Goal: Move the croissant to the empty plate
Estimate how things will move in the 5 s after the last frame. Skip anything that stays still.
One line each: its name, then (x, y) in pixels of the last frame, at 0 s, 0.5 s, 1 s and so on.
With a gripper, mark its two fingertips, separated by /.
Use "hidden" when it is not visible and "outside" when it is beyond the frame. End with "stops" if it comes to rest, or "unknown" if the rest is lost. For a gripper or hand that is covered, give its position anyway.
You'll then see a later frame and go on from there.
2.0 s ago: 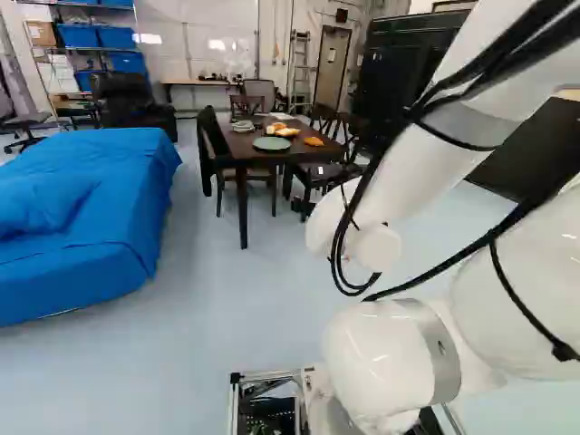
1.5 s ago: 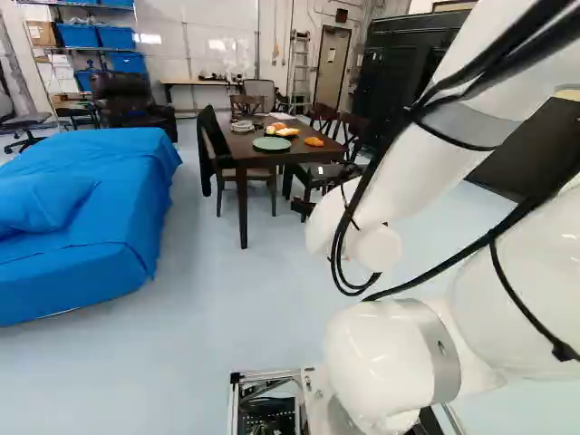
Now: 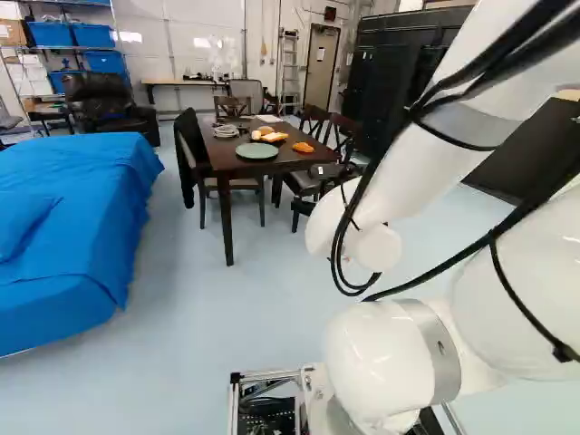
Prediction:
golden croissant: (303, 148) (300, 152) (305, 157) (313, 161) (316, 168) (315, 176) (314, 181) (314, 184) stops
robot's right gripper: (299, 200)/(338, 199) (299, 200)/(338, 199) (299, 200)/(338, 199) (299, 200)/(338, 199) (299, 200)/(338, 199) (299, 200)/(338, 199) (299, 200)/(338, 199) (299, 200)/(338, 199) (299, 198)/(338, 198) (302, 188)/(340, 188) (307, 178)/(344, 179)

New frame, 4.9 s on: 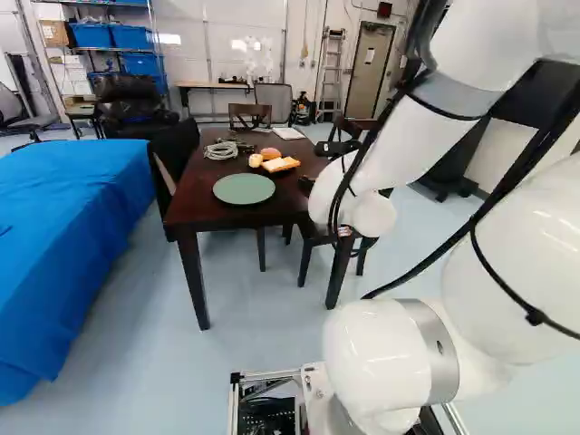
robot's right gripper: (307, 179)/(345, 181) (306, 176)/(343, 177) (307, 176)/(344, 177) (308, 174)/(344, 174) (306, 175)/(342, 172) (307, 174)/(341, 167) (309, 174)/(343, 164) (312, 181)/(344, 168) (313, 186)/(344, 172) (305, 182)/(335, 168) (304, 181)/(334, 169)

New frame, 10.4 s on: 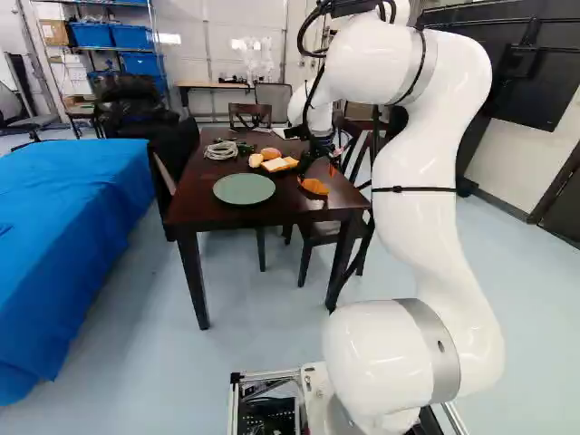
robot's right gripper: (305, 188)/(331, 177) (304, 188)/(330, 178) (303, 186)/(329, 176) (302, 190)/(328, 180) (302, 193)/(328, 183) (302, 193)/(328, 183) (304, 193)/(326, 184) (306, 192)/(323, 186) stops

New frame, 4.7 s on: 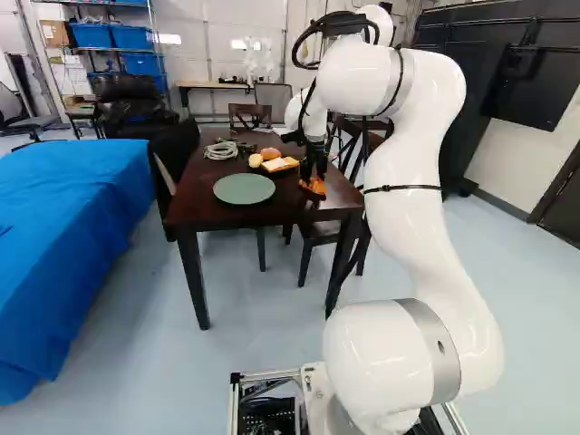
golden croissant: (313, 187) (314, 183) (312, 177) (309, 171) (303, 167) (291, 167) (278, 167) (268, 167) (259, 168) (250, 168) (245, 174)
robot's right gripper: (310, 192)/(319, 188) (310, 188)/(320, 184) (310, 181)/(320, 177) (306, 175)/(316, 171) (298, 171)/(308, 167) (286, 170)/(296, 166) (273, 171)/(283, 167) (261, 170)/(271, 166) (250, 169)/(259, 165) (244, 171)/(254, 166) (242, 179)/(252, 174)

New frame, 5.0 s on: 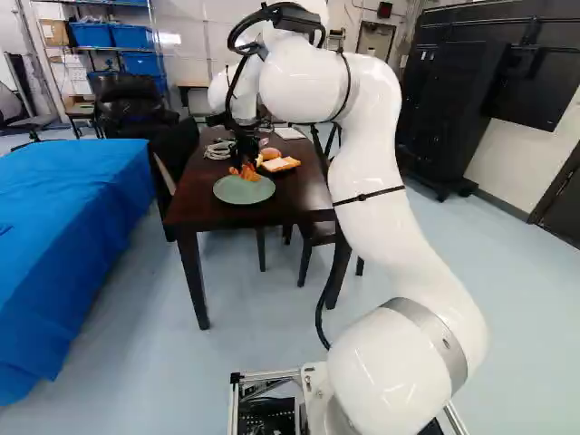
robot's right gripper: (242, 179)/(252, 174) (242, 187)/(252, 182) (242, 187)/(252, 183) (235, 188)/(258, 177) (233, 188)/(259, 175) (233, 186)/(260, 174) (233, 180)/(262, 170) (233, 181)/(264, 175) (240, 180)/(271, 176) (243, 180)/(275, 176) (246, 180)/(278, 177)

